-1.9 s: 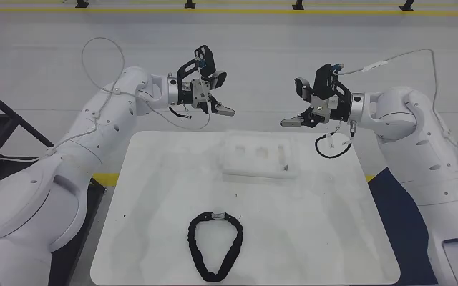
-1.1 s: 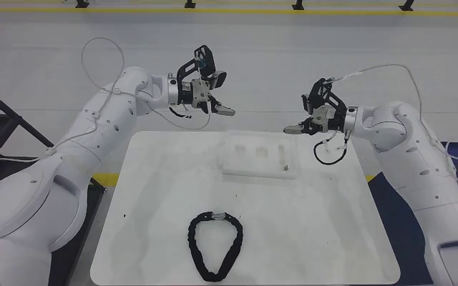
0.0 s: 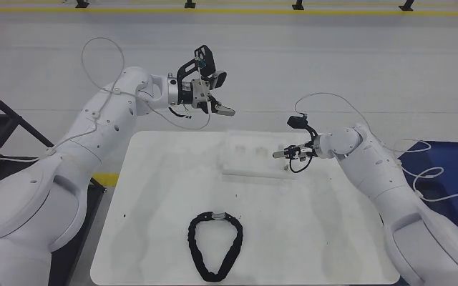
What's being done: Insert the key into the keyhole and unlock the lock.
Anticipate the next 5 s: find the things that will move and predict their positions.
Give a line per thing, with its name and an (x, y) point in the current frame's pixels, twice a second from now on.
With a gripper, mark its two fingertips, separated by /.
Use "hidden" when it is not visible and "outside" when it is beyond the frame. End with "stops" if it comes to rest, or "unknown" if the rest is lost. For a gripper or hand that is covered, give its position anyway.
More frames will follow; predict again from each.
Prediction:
small metal key: (286, 168) (286, 168) (286, 168) (286, 168) (286, 168) (284, 168) (283, 161) stops
robot's left gripper: (225, 76)/(234, 115) (225, 76)/(234, 115) (225, 76)/(234, 115) (225, 76)/(234, 115) (225, 76)/(234, 115) (225, 76)/(234, 115) (225, 76)/(234, 115) (225, 76)/(234, 115) (225, 76)/(234, 115) (225, 76)/(234, 115) (221, 102)/(229, 137)
robot's right gripper: (272, 155)/(296, 154) (270, 156)/(296, 154) (267, 168)/(297, 164) (274, 168)/(290, 167) (278, 168)/(288, 168) (283, 168)/(284, 168) (284, 161)/(285, 161) (281, 155)/(281, 155) (281, 158)/(282, 158) (285, 156)/(285, 156) (285, 156)/(285, 156)

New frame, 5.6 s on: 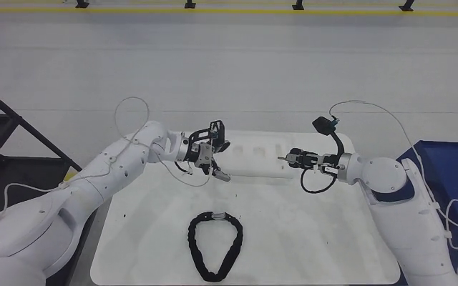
small metal key: (284, 159) (284, 159) (284, 159) (284, 159) (284, 159) (284, 159) (284, 159) (285, 160) (286, 164) (286, 169) (284, 173)
black chain lock: (215, 245) (215, 245) (215, 245) (215, 245) (215, 245) (215, 245) (217, 242) (226, 215) (241, 196) (255, 183) (257, 187)
robot's left gripper: (228, 144)/(229, 181) (227, 160)/(224, 198) (227, 164)/(224, 202) (218, 190)/(209, 230) (220, 195)/(211, 235) (221, 202)/(213, 233) (222, 211)/(222, 213) (232, 185)/(231, 186) (252, 173)/(252, 175) (262, 169)/(262, 171) (266, 174)/(266, 175)
robot's right gripper: (285, 156)/(285, 156) (285, 156)/(285, 156) (285, 156)/(285, 156) (285, 156)/(285, 156) (285, 156)/(285, 156) (285, 156)/(285, 156) (285, 156)/(285, 156) (285, 157)/(286, 157) (284, 167)/(284, 167) (286, 165)/(287, 165) (283, 169)/(284, 169)

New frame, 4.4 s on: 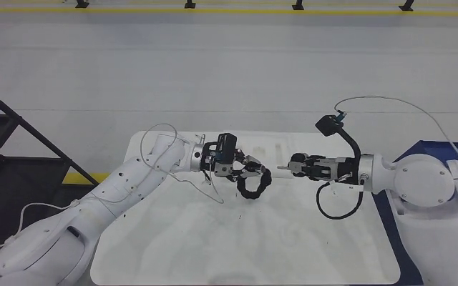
small metal key: (286, 168) (285, 172) (285, 175) (285, 178) (285, 178) (284, 178) (282, 179) (283, 181) (288, 177) (280, 163) (282, 165)
black chain lock: (254, 182) (257, 186) (261, 190) (267, 194) (268, 193) (268, 192) (268, 194) (270, 196) (268, 195) (266, 189) (265, 190)
robot's left gripper: (262, 169)/(262, 171) (264, 172)/(264, 173) (273, 179)/(272, 181) (276, 179)/(275, 180) (277, 178)/(276, 180) (277, 178)/(277, 180) (278, 180)/(278, 182) (281, 183)/(281, 185) (278, 180)/(278, 181) (271, 171)/(271, 173) (271, 171)/(271, 172)
robot's right gripper: (286, 165)/(287, 165) (283, 168)/(284, 168) (286, 175)/(286, 174) (284, 174)/(285, 174) (282, 175)/(283, 174) (282, 176)/(283, 175) (280, 176)/(280, 176) (277, 173)/(277, 173) (268, 161)/(294, 148) (282, 190)/(306, 153) (281, 199)/(300, 158)

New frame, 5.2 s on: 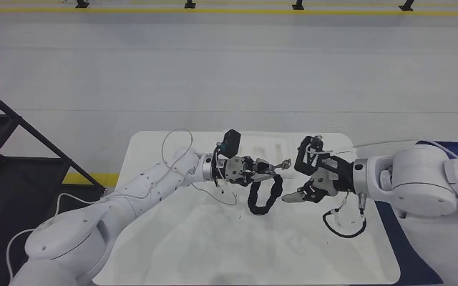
small metal key: (283, 165) (286, 165) hidden hidden hidden hidden hidden (280, 181) (280, 181) (277, 179) (274, 176)
black chain lock: (265, 190) (268, 190) (267, 191) (266, 192) (265, 193) (264, 194) (264, 195) (265, 196) (266, 197) (266, 201) (266, 204)
robot's left gripper: (273, 173)/(273, 174) (276, 172)/(276, 173) (277, 174)/(277, 175) (276, 177)/(276, 178) (270, 177)/(270, 179) (271, 181)/(271, 182) (273, 184)/(273, 185) stops
robot's right gripper: (283, 202)/(297, 154) (273, 209)/(284, 156) (269, 209)/(280, 157) (274, 202)/(283, 149) (280, 196)/(283, 155) (278, 184)/(279, 169) (275, 180)/(277, 172) (277, 180)/(280, 173) (276, 180)/(279, 174) (275, 176)/(280, 171) (273, 177)/(281, 169)

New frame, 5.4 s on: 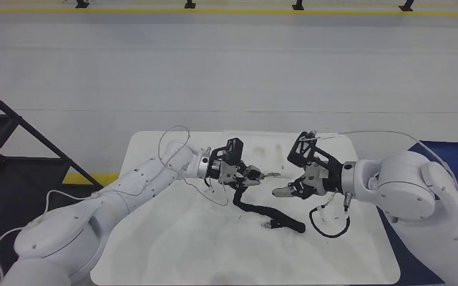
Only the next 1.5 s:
small metal key: (272, 174) (261, 202) (263, 220) (264, 226)
black chain lock: (266, 207) (260, 214) (261, 218) (262, 219)
robot's left gripper: (261, 180)/(261, 181) (249, 202)/(249, 203) (254, 196)/(250, 223) (244, 134)/(243, 174)
robot's right gripper: (273, 196)/(293, 157) (276, 206)/(288, 159) (278, 204)/(287, 159) (283, 179)/(288, 136)

